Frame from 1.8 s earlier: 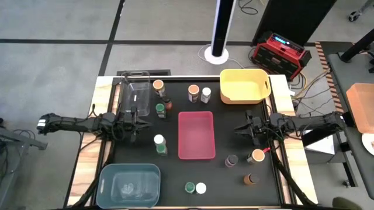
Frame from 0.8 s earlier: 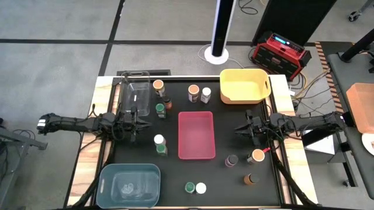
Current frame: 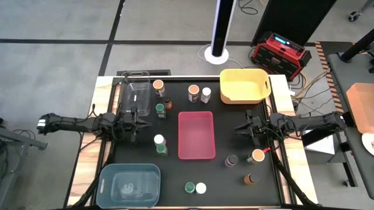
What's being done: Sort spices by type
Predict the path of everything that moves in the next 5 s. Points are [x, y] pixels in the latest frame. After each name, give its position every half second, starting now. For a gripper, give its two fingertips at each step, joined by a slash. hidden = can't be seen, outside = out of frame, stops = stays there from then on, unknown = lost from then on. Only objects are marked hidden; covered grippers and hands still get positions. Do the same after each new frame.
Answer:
left gripper: [152, 124]/[152, 125] [152, 124]/[152, 125] [152, 124]/[152, 125] [149, 120]/[149, 122] [146, 116]/[146, 118] [148, 114]/[148, 116] [153, 122]/[153, 123] [159, 128]/[158, 130] [161, 125]/[160, 127] [157, 124]/[156, 125] [155, 122]/[155, 123]
right gripper: [234, 129]/[235, 132] [234, 129]/[235, 132] [234, 129]/[235, 132] [235, 126]/[236, 129] [236, 121]/[237, 124] [235, 114]/[235, 118] [234, 118]/[234, 121] [233, 122]/[234, 124] [228, 127]/[230, 131] [230, 128]/[233, 135] [227, 127]/[227, 143]

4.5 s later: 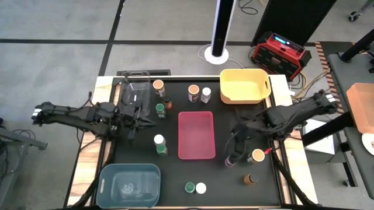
pink spice jar with black cap: [231, 161] [231, 161] hidden hidden hidden hidden hidden hidden hidden [235, 79] [234, 83]
right gripper: [230, 128]/[233, 135] [227, 127]/[227, 143] [220, 138]/[223, 157] [223, 153]/[231, 164] [225, 155]/[233, 164] [224, 144]/[230, 153] [225, 106]/[227, 114] [234, 74]/[232, 82] [237, 74]/[232, 81] [238, 74]/[232, 81] [237, 78]/[231, 85]

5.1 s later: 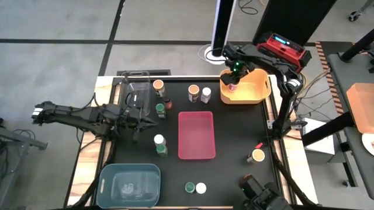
left gripper: [158, 124]/[158, 125] [158, 123]/[158, 125] [158, 123]/[158, 125] [158, 123]/[158, 125] [168, 124]/[168, 126] [177, 125]/[176, 127] [186, 113]/[184, 117] [195, 98]/[193, 104] [196, 92]/[193, 100] stops
right gripper: [237, 79]/[231, 86] [238, 76]/[230, 84] [239, 74]/[230, 81] [241, 71]/[229, 79] [219, 108]/[219, 120] [220, 137]/[224, 149] [225, 138]/[227, 149] [228, 133]/[230, 144] stops

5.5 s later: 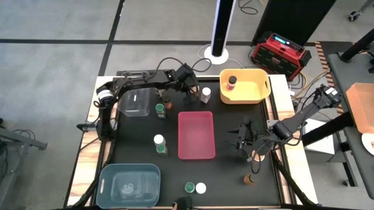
spice jar with orange lid: [193, 93] [193, 93] [193, 93] [193, 93] [193, 93] [193, 93] [193, 93] [194, 91] [196, 85] [196, 114] [189, 129]
left gripper: [197, 89]/[193, 99] [196, 86]/[192, 95] [196, 87]/[192, 96] [196, 88]/[192, 97] [196, 89]/[192, 98] [196, 89]/[192, 98] [196, 89]/[192, 98] [196, 87]/[193, 96] [198, 80]/[195, 89] [196, 109]/[194, 118] [191, 124]/[187, 133]

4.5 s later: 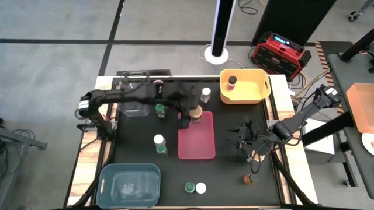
spice jar with orange lid: [196, 114] [189, 129] [189, 123] stops
left gripper: [196, 109]/[194, 118] [191, 124]/[187, 133] [191, 118]/[188, 128] [191, 117]/[189, 126] [191, 117]/[189, 127] [192, 115]/[189, 127] [192, 113]/[189, 127] [189, 117]/[185, 132] [182, 128]/[177, 144] [174, 141]/[168, 156] [168, 157]/[161, 171]
right gripper: [227, 131]/[226, 140] [227, 131]/[226, 140] [227, 131]/[226, 140] [227, 131]/[226, 140] [227, 131]/[226, 140] [227, 131]/[227, 141] [228, 131]/[228, 141] [227, 132]/[228, 142] [225, 132]/[227, 144] [219, 138]/[220, 150] [210, 153]/[210, 165]

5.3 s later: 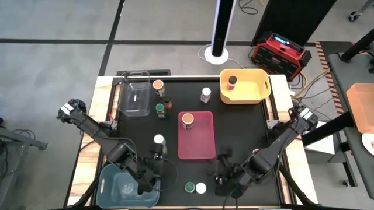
left gripper: [165, 166]/[158, 180] [168, 169]/[161, 182] [173, 172]/[168, 186] [186, 177]/[181, 193] [192, 181]/[188, 197] [194, 181]/[191, 196] [195, 181]/[192, 196] [194, 182]/[191, 195] stops
right gripper: [207, 162]/[206, 173] [219, 167]/[218, 179] [227, 169]/[226, 181] [225, 165]/[223, 176] [227, 160]/[225, 172] [228, 158]/[226, 170] stops

